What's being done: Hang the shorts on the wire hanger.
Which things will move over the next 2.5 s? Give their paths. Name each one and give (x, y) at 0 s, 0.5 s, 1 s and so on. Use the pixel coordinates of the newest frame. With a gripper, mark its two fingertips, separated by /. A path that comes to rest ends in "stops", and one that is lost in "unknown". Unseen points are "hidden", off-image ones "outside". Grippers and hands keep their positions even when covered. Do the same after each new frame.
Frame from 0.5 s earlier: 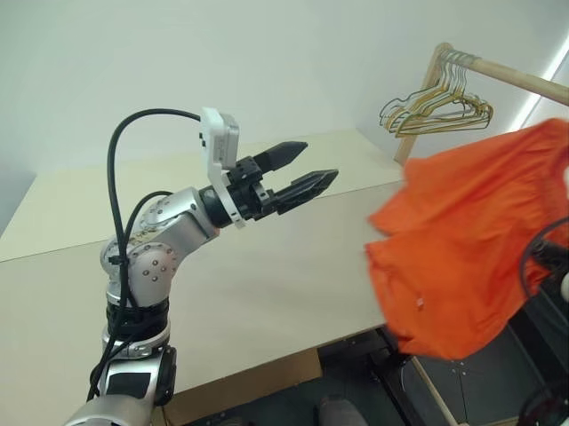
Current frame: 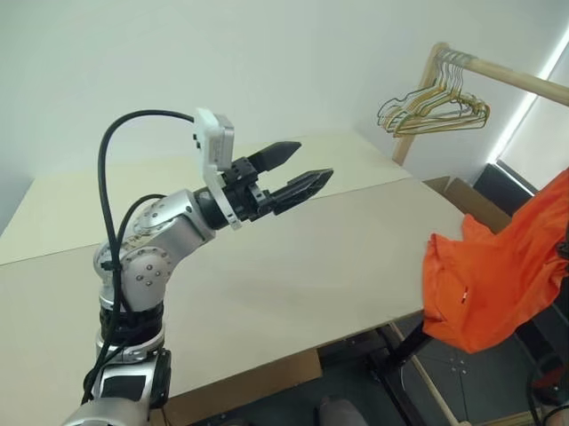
orange shorts: (505, 271) (512, 283) (519, 296) (525, 300) (521, 306) (560, 337)
left gripper: (301, 144)/(333, 170) (299, 145)/(332, 173) (297, 146)/(330, 175) (294, 146)/(327, 175) (254, 166)/(285, 194) (205, 202)/(236, 236)
right gripper: outside outside outside outside (458, 94)/(406, 116) (357, 197)/(334, 229)

